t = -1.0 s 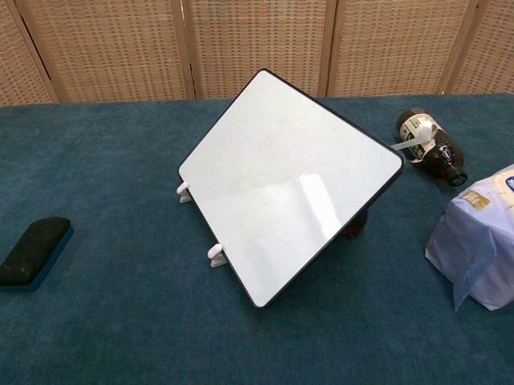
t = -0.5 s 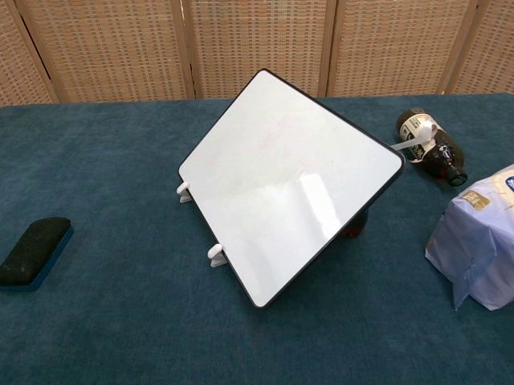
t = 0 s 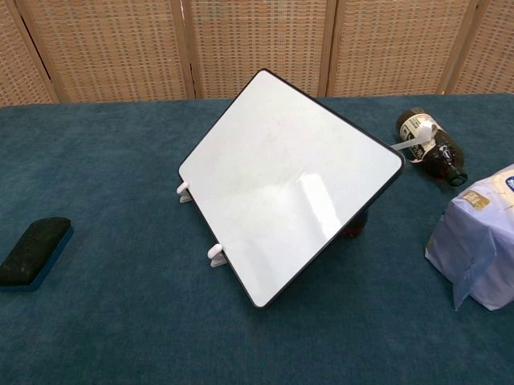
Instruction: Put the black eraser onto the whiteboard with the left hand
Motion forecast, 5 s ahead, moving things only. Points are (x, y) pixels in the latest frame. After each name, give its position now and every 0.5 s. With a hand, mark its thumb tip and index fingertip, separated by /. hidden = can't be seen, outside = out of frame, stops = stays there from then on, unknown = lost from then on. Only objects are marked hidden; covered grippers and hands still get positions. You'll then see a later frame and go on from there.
black eraser with blue base: (35, 253) (35, 253) (35, 253) (35, 253) (35, 253) (35, 253) (35, 253) (35, 253) (35, 253) (30, 253) (31, 243)
left robot hand: outside outside outside (0, 197)/(18, 158) (0, 239)/(67, 200) (0, 252)/(88, 213) (0, 258)/(90, 220) (0, 263)/(83, 235) (2, 269)/(71, 245) (5, 269)/(62, 248) (8, 257)/(64, 236)

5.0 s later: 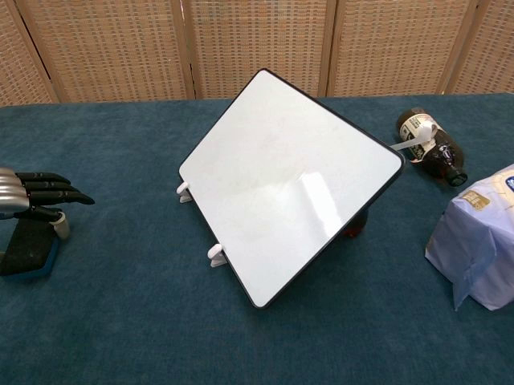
black eraser with blue base: (31, 243) (54, 205) (133, 154) (198, 124) (238, 120) (255, 119) (254, 121) stops
left robot hand: (8, 257)/(64, 236) (34, 219)/(82, 192) (122, 172)/(153, 138) (190, 144)/(214, 104) (229, 140)/(251, 101) (247, 138)/(268, 101) (245, 142)/(266, 102) (240, 144)/(263, 99) (220, 136)/(253, 64) (98, 135)/(125, 32) outside

